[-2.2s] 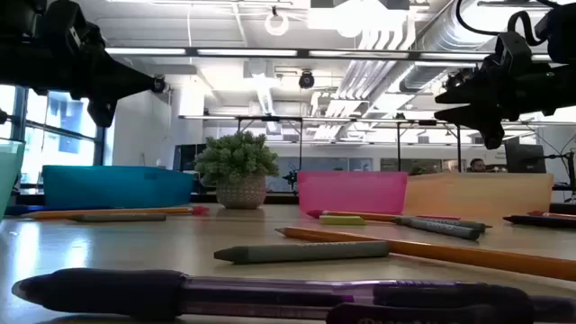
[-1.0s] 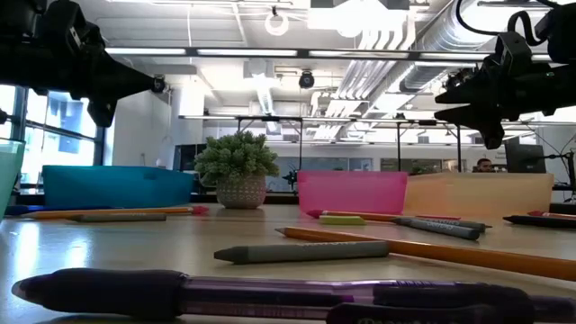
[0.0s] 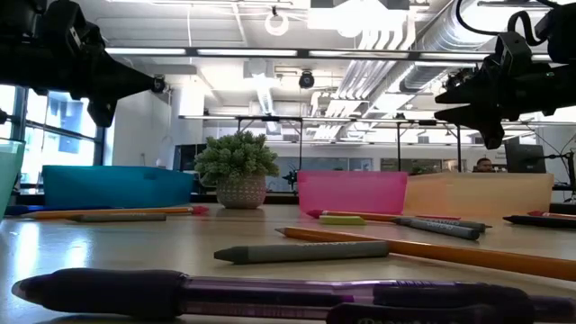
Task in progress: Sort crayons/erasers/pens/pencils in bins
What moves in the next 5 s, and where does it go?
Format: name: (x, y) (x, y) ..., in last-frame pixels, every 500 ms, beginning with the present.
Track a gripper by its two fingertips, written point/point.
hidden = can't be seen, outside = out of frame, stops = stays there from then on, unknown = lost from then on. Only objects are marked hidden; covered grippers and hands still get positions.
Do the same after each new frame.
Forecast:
robot's right gripper: (434, 105)/(434, 118) (434, 105)/(434, 118) (434, 105)/(434, 118) (435, 67)/(433, 85) (477, 44)/(481, 61) (513, 72)/(523, 87) (557, 102)/(567, 114) outside outside outside outside

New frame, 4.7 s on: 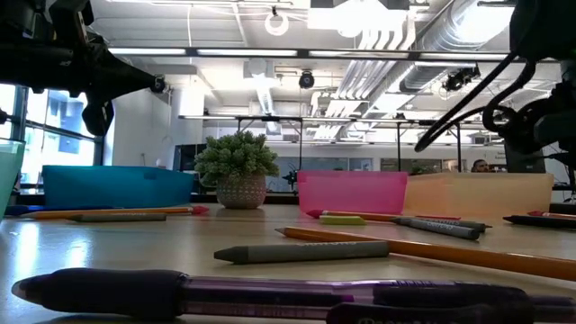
black pen: (553, 222) (556, 222) (557, 222) (520, 182) (454, 142) (420, 109) (453, 100) (460, 144) hidden hidden hidden
robot's left gripper: (159, 83)/(159, 83) (159, 83)/(159, 83) (159, 83)/(159, 83) (159, 83)/(159, 83) (159, 83)/(159, 83) (159, 91)/(159, 87) (160, 72)/(159, 57) (156, 23)/(156, 10) (185, 55)/(188, 48) (196, 92)/(200, 84) (195, 145)/(202, 140)
robot's right gripper: outside outside outside (566, 192)/(568, 192) (446, 149)/(448, 150) (416, 108)/(417, 108) (458, 108)/(459, 108) (466, 150)/(468, 150) (460, 180)/(462, 180) (465, 198)/(466, 198) (463, 199)/(468, 197)

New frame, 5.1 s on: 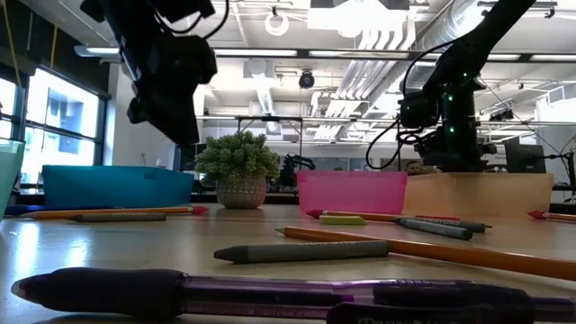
orange pencil with pink eraser cap: (114, 212) (114, 212) (114, 212) (114, 212) (114, 212) (119, 190) (129, 153) (140, 116) hidden hidden hidden
robot's left gripper: (197, 152)/(204, 148) (209, 181)/(219, 178) (204, 187)/(214, 185) (196, 210)/(205, 211) (197, 213)/(198, 213) (219, 186)/(220, 186) (200, 112)/(201, 112) (170, 98)/(171, 98) (161, 133)/(162, 133) (167, 153)/(167, 153) (165, 161)/(168, 162)
robot's right gripper: (463, 199)/(469, 197) (443, 175)/(448, 173) (425, 157)/(430, 156) (425, 157)/(431, 156) (429, 157)/(435, 156) (429, 143)/(435, 143) (430, 130)/(435, 130) (417, 126)/(422, 128) (391, 112)/(396, 117) (379, 102)/(385, 108) (385, 94)/(391, 102)

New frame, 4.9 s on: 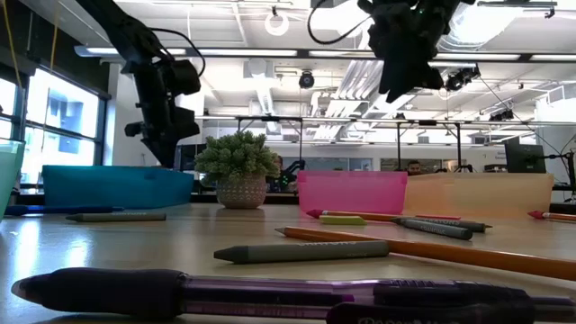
pink eraser: (437, 220) (437, 220) (437, 220) (437, 220) (437, 220) (437, 220) (437, 219) (436, 214) (436, 210) (384, 154) (335, 116)
robot's left gripper: (167, 160)/(169, 161) (163, 161)/(170, 162) (167, 133)/(175, 133) (179, 103)/(185, 98) (182, 96)/(187, 91) (182, 96)/(187, 91) (182, 97)/(187, 91) (182, 97)/(187, 91) (182, 96)/(187, 91) stops
robot's right gripper: (383, 95)/(389, 103) (386, 90)/(394, 98) (397, 98)/(410, 108) (420, 140)/(432, 146) (432, 189)/(442, 189) (427, 208)/(438, 205) (435, 225)/(442, 222) (437, 223)/(441, 222) (433, 209)/(436, 208) (370, 143)/(375, 146) (327, 112)/(331, 116)

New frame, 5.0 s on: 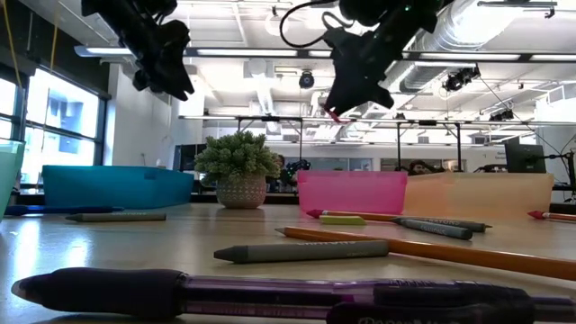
pink eraser: (335, 116) (336, 152) hidden hidden hidden hidden hidden hidden hidden hidden hidden
robot's left gripper: (185, 94)/(191, 88) (181, 97)/(188, 89) (156, 108)/(164, 100) (127, 115)/(135, 108) (91, 144)/(100, 140) (86, 143)/(95, 139) (79, 153)/(87, 151) (99, 181)/(108, 182) (100, 199)/(107, 204) (97, 214)/(101, 220) (101, 217)/(103, 219)
robot's right gripper: (327, 112)/(331, 116) (332, 152)/(336, 153) (336, 185)/(340, 185) (339, 191)/(343, 192) (338, 191)/(345, 193) (333, 171)/(343, 174) (315, 139)/(325, 144) (315, 137)/(325, 142) (315, 137)/(325, 142) (316, 138)/(326, 143) (321, 141)/(331, 145)

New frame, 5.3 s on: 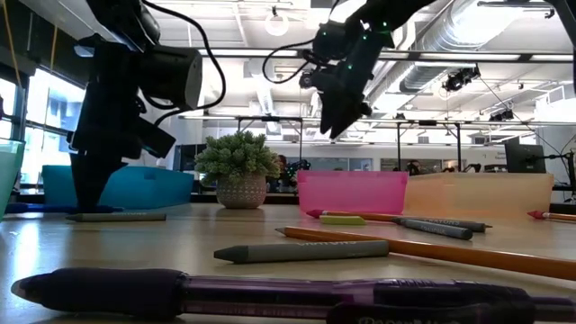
blue pen: (60, 209) (84, 197) (169, 151) (233, 105) (246, 84) (258, 63) (271, 41) (274, 45) (285, 53) (313, 70) (357, 90)
robot's left gripper: (103, 215)/(104, 216) (143, 194)/(145, 193) (205, 141)/(207, 139) (250, 90)/(251, 87) (267, 50)/(268, 46) (270, 24)/(270, 21) (269, 22)/(270, 19) (269, 29)/(270, 25) (266, 40)/(271, 27) (264, 53)/(269, 41) (262, 60)/(268, 50)
robot's right gripper: (324, 133)/(332, 137) (327, 122)/(334, 127) (320, 110)/(324, 119) (308, 100)/(311, 111) (287, 49)/(290, 64) (268, 26)/(272, 43) (269, 33)/(270, 37) (272, 38)/(272, 40) (279, 49)/(280, 50) (310, 66)/(311, 67) (358, 92)/(358, 93)

